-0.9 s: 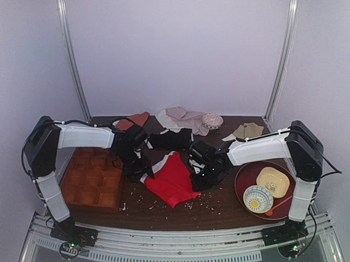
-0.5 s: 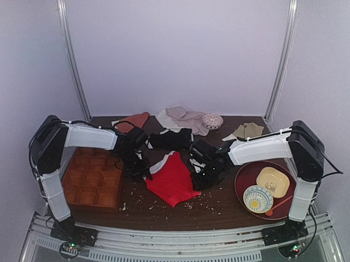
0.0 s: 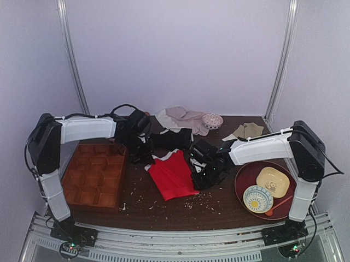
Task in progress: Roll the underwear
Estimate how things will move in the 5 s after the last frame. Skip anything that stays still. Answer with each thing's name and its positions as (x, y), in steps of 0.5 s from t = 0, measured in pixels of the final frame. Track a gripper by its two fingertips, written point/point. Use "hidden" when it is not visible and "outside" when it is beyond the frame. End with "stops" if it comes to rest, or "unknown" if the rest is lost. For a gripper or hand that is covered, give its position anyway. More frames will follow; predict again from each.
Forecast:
red underwear with white trim: (172, 176) (173, 175) (173, 173) (174, 172) (175, 171) (175, 170) (176, 169) (176, 170) (177, 172) (177, 172) (173, 171)
right gripper: (195, 189)/(199, 190) (191, 191)/(195, 192) (187, 194)/(191, 194) (183, 196)/(187, 195) (179, 198)/(183, 197) (178, 194)/(182, 193) (183, 177)/(187, 177) (181, 185)/(185, 184) (178, 190)/(183, 191) (176, 191)/(181, 192) (177, 188)/(182, 189)

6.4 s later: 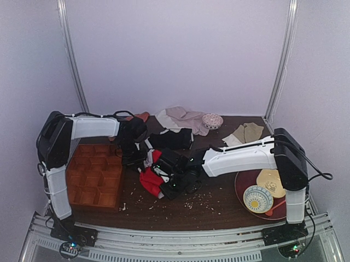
left gripper: (139, 172)/(145, 171) (138, 165)/(145, 163) (136, 159)/(145, 156) (134, 158)/(145, 154) (135, 163)/(147, 160) (136, 166)/(146, 164) (138, 166)/(145, 164) (142, 155)/(149, 153) (137, 153)/(143, 151) (135, 159)/(141, 158) (135, 165)/(142, 162)
right gripper: (166, 197)/(171, 199) (164, 194)/(168, 195) (161, 190)/(165, 191) (161, 192)/(165, 193) (162, 194)/(167, 196) (164, 196)/(168, 198) (166, 196)/(170, 198) (170, 192)/(175, 193) (169, 186)/(173, 187) (169, 191)/(174, 192) (170, 192)/(175, 194)

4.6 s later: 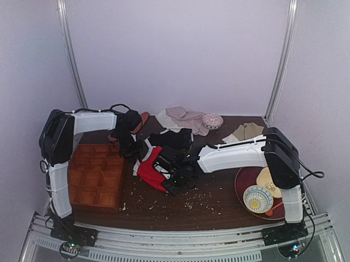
red underwear with white trim: (159, 170) (159, 170) (159, 170) (159, 170) (160, 170) (160, 170) (160, 169) (162, 170) (167, 169) (170, 170) (172, 171)
left gripper: (135, 162)/(142, 160) (134, 166)/(143, 163) (134, 170)/(144, 165) (134, 173)/(144, 167) (135, 171)/(141, 169) (136, 171)/(141, 169) (136, 171)/(141, 169) (137, 168)/(142, 167) (144, 157)/(148, 156) (153, 154)/(157, 153) (159, 155)/(163, 154)
right gripper: (170, 193)/(174, 194) (170, 191)/(175, 194) (170, 190)/(176, 193) (169, 189)/(176, 193) (164, 187)/(173, 192) (157, 188)/(166, 195) (157, 198)/(168, 204) (159, 197)/(168, 202) (170, 193)/(175, 196) (180, 190)/(183, 194) (186, 185)/(189, 190)

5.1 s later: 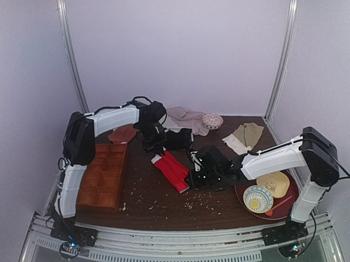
red underwear with white trim: (172, 171) (174, 171) (176, 171) (177, 171) (178, 171) (179, 171) (179, 172) (179, 173) (176, 178) stops
left gripper: (160, 155)/(165, 154) (160, 156)/(167, 154) (160, 157)/(170, 153) (162, 152)/(173, 149) (167, 157)/(176, 154) (169, 158)/(178, 155) (173, 163)/(180, 161) (176, 168)/(183, 167) (172, 169)/(179, 168) (172, 166)/(180, 164) (174, 164)/(182, 162)
right gripper: (187, 183)/(191, 189) (190, 183)/(194, 188) (194, 182)/(197, 187) (195, 182)/(197, 188) (195, 178)/(199, 184) (198, 169)/(203, 174) (198, 172)/(202, 176) (194, 174)/(199, 179) (188, 187)/(192, 191) (189, 175)/(194, 178) (189, 167)/(194, 171)

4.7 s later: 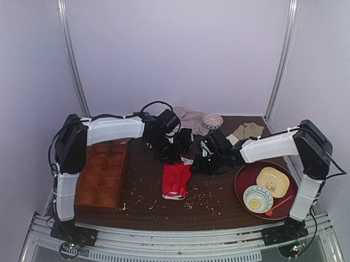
left gripper: (173, 164)/(181, 162) (174, 164)/(182, 162) (176, 164)/(183, 162) (177, 163)/(184, 162) (178, 162)/(185, 161) (178, 165)/(185, 164) (179, 166)/(188, 164) (180, 167)/(191, 164) (172, 154)/(184, 151) (153, 164)/(166, 158) (144, 171)/(159, 166)
right gripper: (190, 169)/(195, 172) (189, 167)/(193, 170) (187, 164)/(191, 168) (185, 162)/(189, 166) (186, 165)/(189, 168) (186, 166)/(190, 169) (190, 166)/(194, 170) (195, 166)/(199, 170) (191, 166)/(195, 170) (182, 180)/(189, 183) (178, 188)/(187, 191)

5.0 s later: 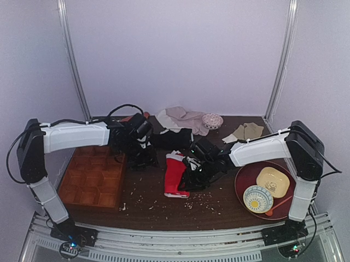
red underwear with white trim: (177, 175) (177, 175) (178, 175) (179, 175) (183, 176) (185, 176) (184, 176) (184, 176) (184, 176) (181, 174) (177, 173)
left gripper: (143, 171)/(159, 166) (144, 171)/(159, 166) (144, 171)/(159, 167) (145, 172)/(160, 168) (146, 171)/(161, 166) (153, 172)/(169, 167) (169, 188)/(183, 178) (176, 196)/(189, 186) (177, 195)/(187, 189) (174, 192)/(182, 189) (168, 189)/(175, 187)
right gripper: (178, 189)/(187, 191) (174, 186)/(184, 189) (179, 186)/(188, 189) (183, 185)/(191, 186) (191, 189)/(198, 190) (194, 190)/(201, 192) (193, 190)/(200, 191) (192, 189)/(199, 191) (192, 189)/(199, 191) (194, 189)/(200, 191) (195, 186)/(202, 189)

